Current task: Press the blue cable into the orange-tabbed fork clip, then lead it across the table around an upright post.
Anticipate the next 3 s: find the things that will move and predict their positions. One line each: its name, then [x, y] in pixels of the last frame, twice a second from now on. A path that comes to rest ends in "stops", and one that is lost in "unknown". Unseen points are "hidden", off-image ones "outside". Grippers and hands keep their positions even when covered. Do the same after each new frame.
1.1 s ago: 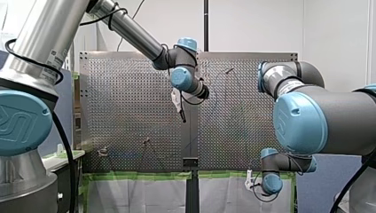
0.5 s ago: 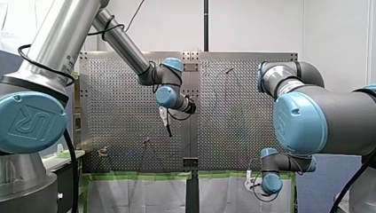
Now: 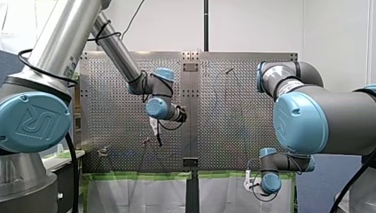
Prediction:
robot's left gripper: [184, 115] [177, 123] [173, 126] stops

